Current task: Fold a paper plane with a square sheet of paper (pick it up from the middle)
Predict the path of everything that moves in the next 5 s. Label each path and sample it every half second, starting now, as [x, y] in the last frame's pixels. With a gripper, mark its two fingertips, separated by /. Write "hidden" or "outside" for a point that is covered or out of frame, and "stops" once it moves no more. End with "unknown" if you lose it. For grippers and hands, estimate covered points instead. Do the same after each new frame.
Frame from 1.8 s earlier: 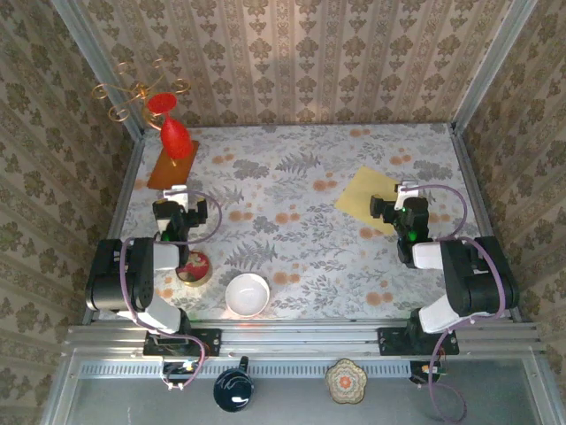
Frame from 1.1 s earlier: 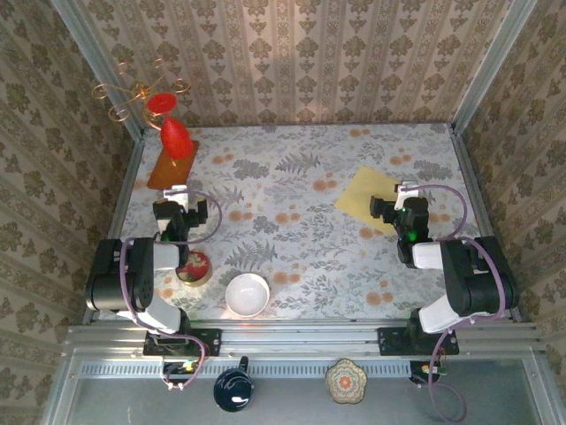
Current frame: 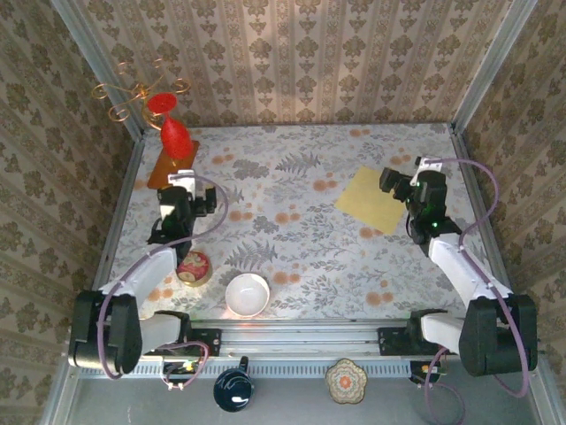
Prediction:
yellow square paper sheet: [374, 201] [374, 201] [374, 201] [344, 210] [307, 232] [306, 233] [303, 232] [293, 235] [287, 235] stops
robot's left gripper: [173, 187]/[206, 187] [213, 197]/[243, 195] [245, 206]/[272, 203] [250, 209]/[276, 204] [227, 214]/[251, 203] [239, 208]/[263, 198] [256, 217]/[280, 207] [259, 222]/[281, 212] [270, 233]/[292, 223] [267, 238]/[289, 227] [267, 237]/[289, 226]
robot's right gripper: [392, 170]/[424, 178] [367, 181]/[392, 195] [357, 182]/[377, 196] [336, 194]/[357, 204] [287, 228]/[309, 230] [315, 208]/[336, 217] [312, 218]/[331, 226] [303, 221]/[320, 228] [297, 223]/[314, 230] [297, 222]/[314, 231] [300, 227]/[313, 233]

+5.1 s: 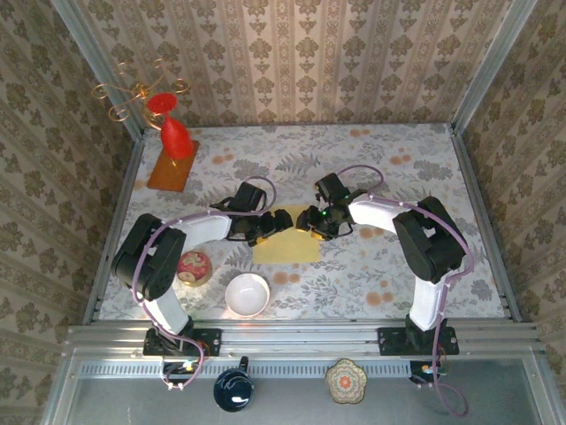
yellow square paper sheet: [286, 234] [286, 233] [282, 231] [280, 230] [281, 232] [273, 207] [272, 191] [279, 192] [287, 192] [299, 194] [311, 196]
robot's left gripper: [267, 237]/[289, 226] [267, 237]/[288, 226] [267, 237]/[285, 227] [267, 237]/[284, 228] [268, 236]/[278, 232] [264, 208]/[271, 204] [271, 191]/[274, 188] [276, 193]/[279, 189] [274, 196]/[277, 192] [273, 200]/[277, 194] [248, 212]/[266, 197]
robot's right gripper: [300, 228]/[313, 234] [300, 231]/[311, 235] [295, 230]/[304, 234] [292, 230]/[300, 234] [292, 229]/[301, 233] [302, 204]/[317, 213] [292, 192]/[304, 203] [289, 184]/[297, 194] [297, 188]/[301, 193] [302, 196]/[302, 197] [324, 187]/[325, 187]

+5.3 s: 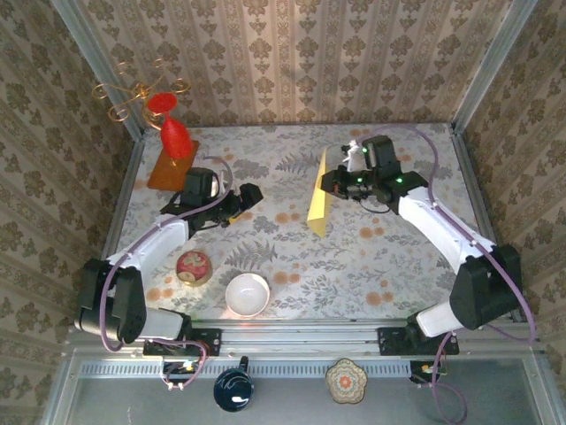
yellow square paper sheet: [318, 197] [312, 211] [305, 226] [303, 229] stops
robot's left gripper: [243, 212]/[262, 197] [249, 217]/[269, 204] [267, 232]/[286, 222] [274, 233]/[292, 225] [281, 233]/[297, 227] [288, 232]/[299, 228] [289, 234]/[298, 232] [288, 236]/[298, 235] stops
robot's right gripper: [319, 184]/[320, 185] [296, 208]/[297, 208] [301, 221]/[301, 221] [304, 225]/[305, 225] [306, 226]/[307, 226] [311, 230]/[312, 230] [316, 226]/[322, 230] [329, 223]/[335, 227] [328, 224]/[335, 228] [326, 225]/[333, 229] [323, 223]/[329, 227]

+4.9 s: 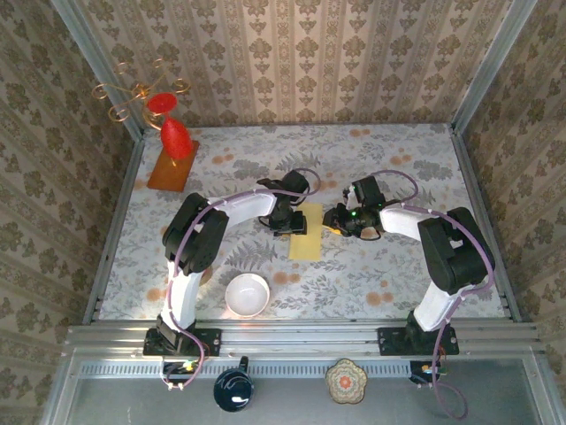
robot's left gripper: [287, 238]/[300, 237] [287, 238]/[300, 238] [288, 238]/[300, 238] [288, 235]/[301, 234] [291, 210]/[302, 208] [306, 228]/[307, 228] [304, 235]/[305, 235] [289, 235]/[290, 235] [300, 223]/[302, 223] [286, 222]/[287, 222] [306, 216]/[307, 216]
robot's right gripper: [324, 223]/[330, 227] [320, 227]/[323, 229] [313, 229]/[314, 230] stops

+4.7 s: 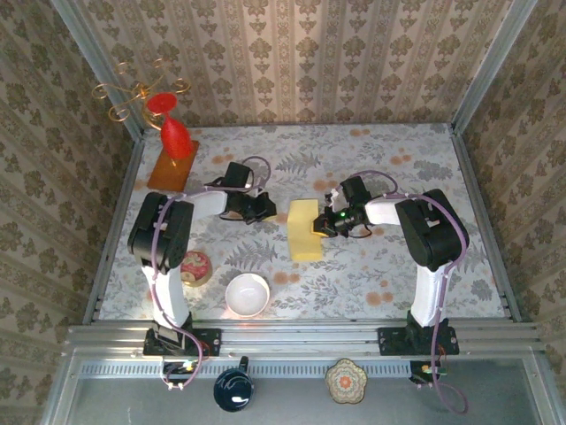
robot's left gripper: [277, 215]/[278, 215] [303, 217]/[304, 217] [274, 207]/[275, 206] [303, 210]/[304, 209] [282, 198]/[283, 197] [293, 204]/[294, 204] [302, 229]/[303, 228] [291, 237]/[292, 237] [299, 232]/[300, 232] [294, 249]/[295, 248] [287, 243]/[288, 242]

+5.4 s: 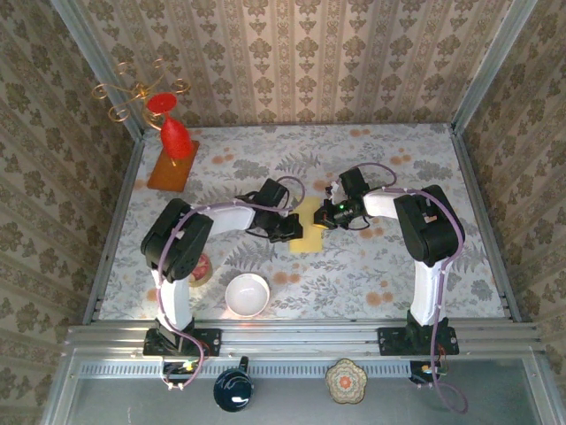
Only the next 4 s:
robot's left gripper: [301, 237]/[302, 237] [289, 251]/[290, 251] [288, 228]/[295, 226] [297, 218]/[305, 215] [292, 218]/[301, 214] [292, 218]/[301, 214] [292, 218]/[301, 214] [293, 218]/[300, 214] [299, 216]/[305, 214]
robot's right gripper: [315, 224]/[316, 224] [315, 223]/[316, 224] [314, 214]/[321, 218] [326, 232]/[337, 240] [322, 238]/[332, 245] [319, 239]/[327, 245] [315, 239]/[321, 243] [319, 242]/[319, 242] [322, 246]/[322, 247]

